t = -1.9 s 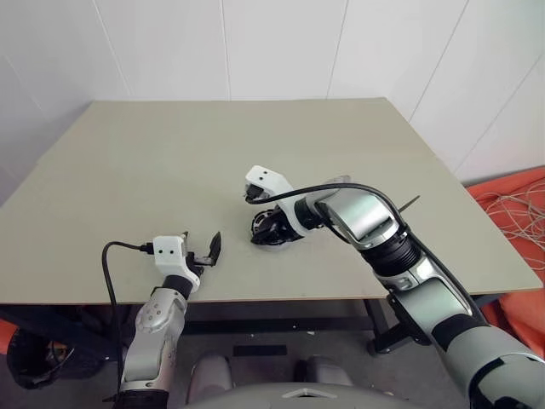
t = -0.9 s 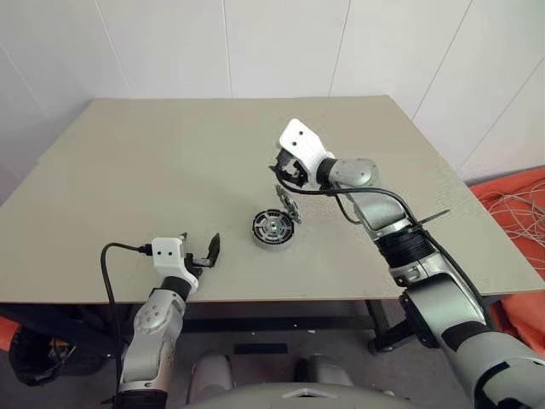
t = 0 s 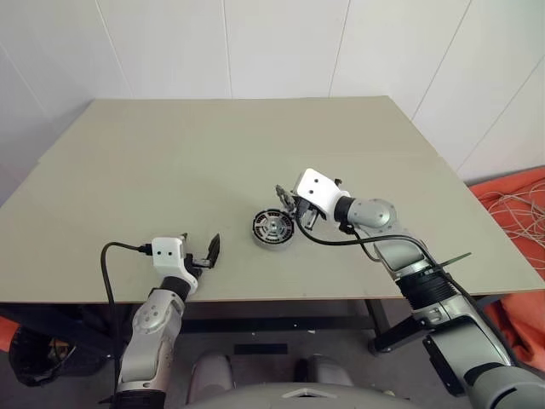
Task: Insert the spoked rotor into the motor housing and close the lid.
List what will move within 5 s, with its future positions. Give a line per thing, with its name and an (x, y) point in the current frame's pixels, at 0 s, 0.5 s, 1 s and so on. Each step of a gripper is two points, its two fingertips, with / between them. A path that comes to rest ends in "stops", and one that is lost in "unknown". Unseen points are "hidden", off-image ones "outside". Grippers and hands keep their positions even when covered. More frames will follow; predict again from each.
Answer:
left gripper: (186, 233)/(219, 233) (185, 233)/(218, 233) (184, 233)/(216, 233) (184, 233)/(216, 234) (184, 233)/(216, 234) (183, 233)/(216, 233) (181, 233)/(214, 233) (185, 233)/(217, 235) (203, 230)/(232, 239) (212, 231)/(241, 244) (216, 232)/(244, 246)
right gripper: (288, 206)/(294, 199) (278, 207)/(283, 199) (268, 215)/(272, 210) (268, 221)/(271, 214) (262, 225)/(275, 199) (261, 226)/(271, 196) (262, 237)/(269, 207) (262, 238)/(267, 211) (260, 235)/(265, 209) stops

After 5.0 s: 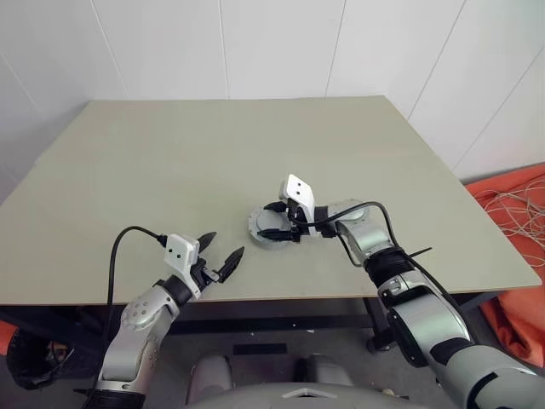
left gripper: (216, 232)/(244, 246) (218, 233)/(245, 248) (221, 232)/(249, 246) (221, 223)/(248, 240) (229, 209)/(249, 223) (251, 206)/(258, 210) (259, 214)/(263, 215) (262, 224)/(267, 226) (263, 223)/(268, 224) (267, 222)/(272, 223) (267, 221)/(272, 223)
right gripper: (257, 233)/(263, 208) (257, 232)/(263, 207) (258, 232)/(264, 207) (259, 231)/(266, 207) (259, 232)/(265, 207) (257, 233)/(263, 209) (256, 234)/(262, 209) (255, 234)/(262, 210) (258, 236)/(266, 209) (272, 244)/(280, 215) (279, 226)/(291, 202)

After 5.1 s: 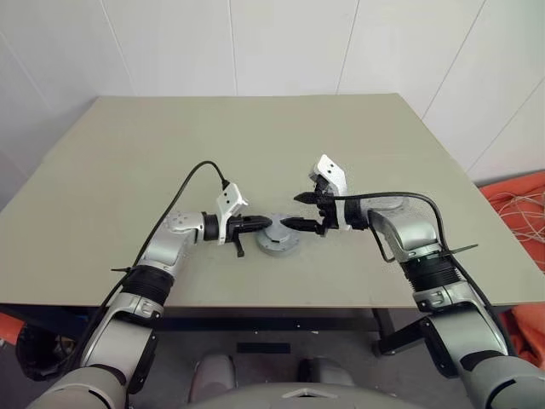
grey motor housing with hinged lid: (278, 234) (278, 234) (279, 234) (281, 234) (279, 233) (276, 234) (272, 233) (270, 232) (268, 225) (260, 212) (254, 205)
left gripper: (267, 221)/(272, 222) (267, 221)/(272, 222) (269, 221)/(274, 222) (270, 222)/(275, 223) (268, 222)/(273, 223) (269, 221)/(274, 223) (268, 218)/(273, 220) (266, 213)/(271, 214) (258, 197)/(262, 199) (235, 216)/(235, 230) (227, 217)/(226, 238)
right gripper: (279, 221)/(293, 199) (307, 230)/(321, 219) (288, 228)/(304, 232) (290, 222)/(307, 234) (284, 221)/(300, 238) (281, 226)/(295, 240) (279, 231)/(290, 240) (278, 229)/(289, 239) (277, 222)/(287, 233) (270, 210)/(279, 220) (264, 204)/(273, 215)

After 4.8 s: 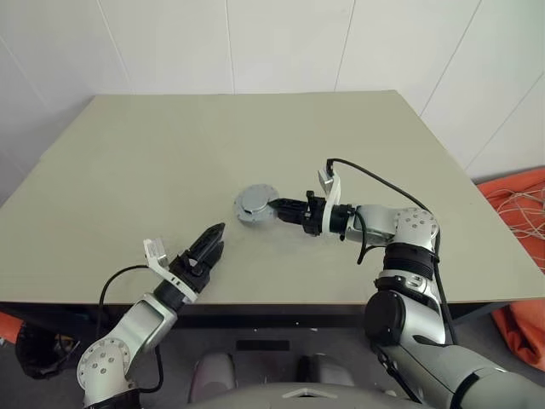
grey motor housing with hinged lid: (257, 205) (250, 205) (242, 207) (239, 209) (233, 209) (209, 211) (179, 211) (164, 217) (160, 223) stops
left gripper: (224, 223)/(223, 241) (231, 207)/(231, 232) (238, 195)/(237, 224) (240, 197)/(235, 221) (234, 198)/(230, 221) (210, 198)/(207, 222) (179, 197)/(180, 221) (162, 202)/(165, 226) (158, 201)/(162, 228) (152, 205)/(161, 231) (158, 210)/(172, 231)
right gripper: (267, 204)/(276, 215) (260, 204)/(269, 216) (253, 206)/(262, 218) (252, 207)/(261, 220) (263, 194)/(272, 213) (263, 195)/(273, 215) (258, 201)/(270, 218) (256, 202)/(268, 219) (255, 203)/(267, 219) (254, 205)/(266, 221) (259, 207)/(275, 217)

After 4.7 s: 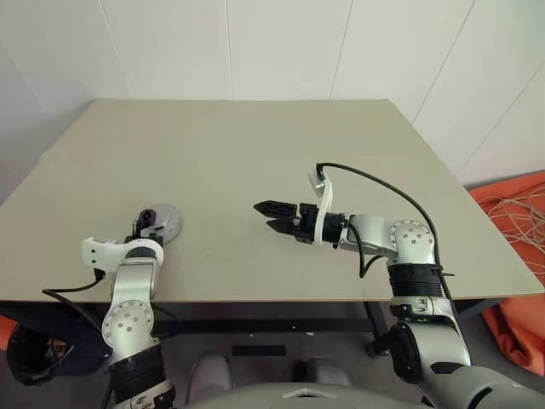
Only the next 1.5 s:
left gripper: (149, 210)/(159, 233) (164, 211)/(181, 229) (179, 212)/(202, 224) (191, 216)/(220, 222)
right gripper: (253, 206)/(266, 222) (264, 207)/(281, 213) (274, 209)/(297, 204) (289, 209)/(316, 194)

